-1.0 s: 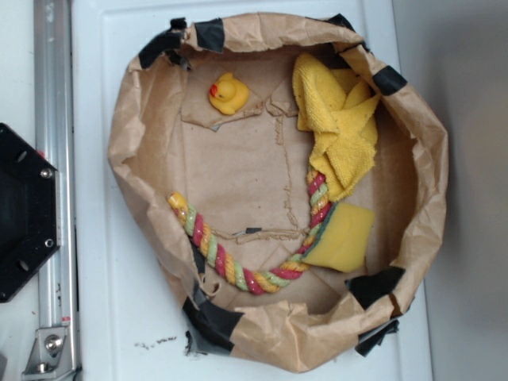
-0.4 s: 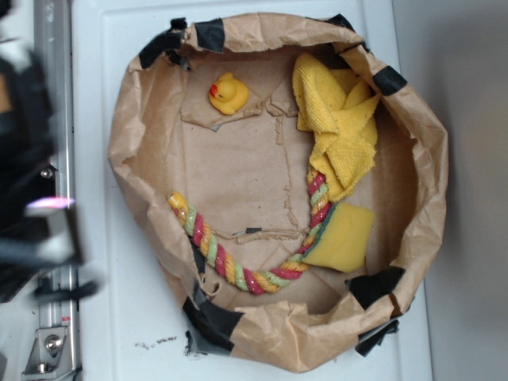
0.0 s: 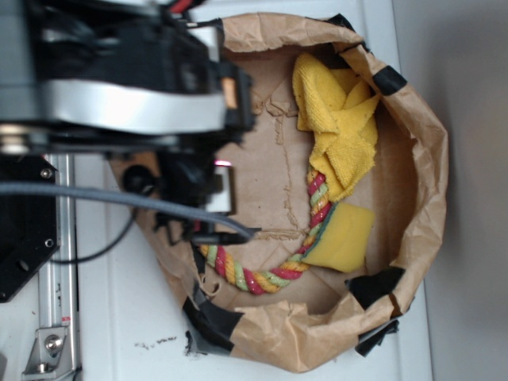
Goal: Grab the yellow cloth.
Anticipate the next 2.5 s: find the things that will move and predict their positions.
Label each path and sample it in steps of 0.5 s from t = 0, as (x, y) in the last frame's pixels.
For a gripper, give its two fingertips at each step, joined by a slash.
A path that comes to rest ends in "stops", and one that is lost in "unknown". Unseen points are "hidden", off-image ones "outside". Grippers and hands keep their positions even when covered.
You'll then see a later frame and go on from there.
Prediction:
yellow cloth: (337, 124) (337, 124) (341, 122) (337, 121) (324, 121) (314, 121)
black robot gripper: (179, 83)/(179, 179) (276, 110)/(253, 181) (323, 104)/(306, 152) (332, 102)/(320, 137) (320, 104)/(311, 130) (310, 105)/(303, 124)

